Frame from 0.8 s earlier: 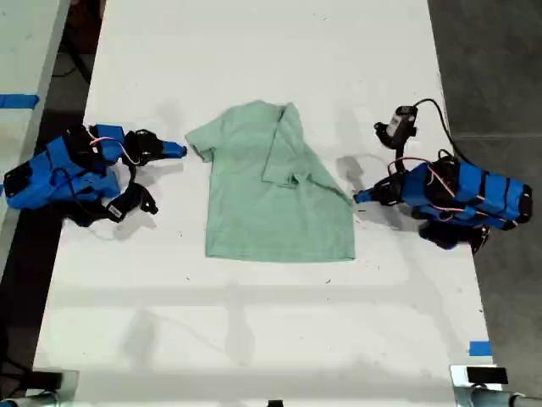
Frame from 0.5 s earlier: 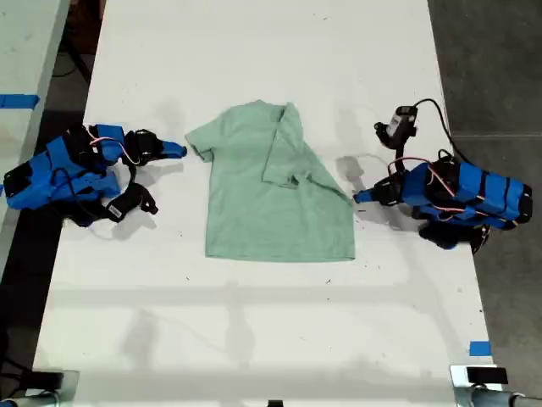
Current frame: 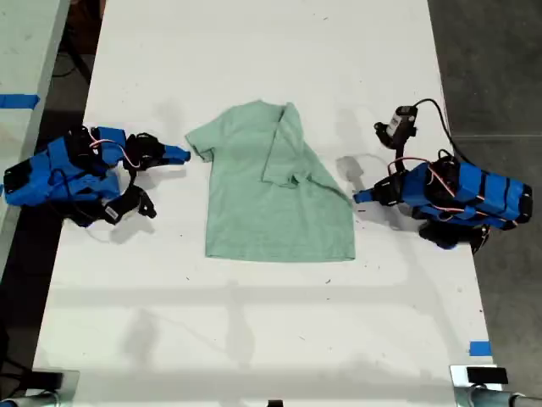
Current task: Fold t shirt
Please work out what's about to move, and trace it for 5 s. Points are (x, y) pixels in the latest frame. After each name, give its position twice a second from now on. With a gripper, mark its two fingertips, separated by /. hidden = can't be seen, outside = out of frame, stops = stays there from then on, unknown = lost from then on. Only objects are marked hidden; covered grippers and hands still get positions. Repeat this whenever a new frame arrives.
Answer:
light green t-shirt: (271, 190) (271, 190) (271, 190) (271, 190) (272, 191) (274, 193) (277, 196) stops
robot's left gripper: (187, 162)/(188, 161) (193, 168)/(196, 162) (167, 102)/(176, 98) (193, 111)/(203, 109) (204, 128)/(204, 128) (245, 114)/(246, 114) (264, 149)/(271, 150) (233, 97)/(233, 97) (186, 128)/(186, 128) (182, 145)/(183, 142) (175, 136)/(175, 136)

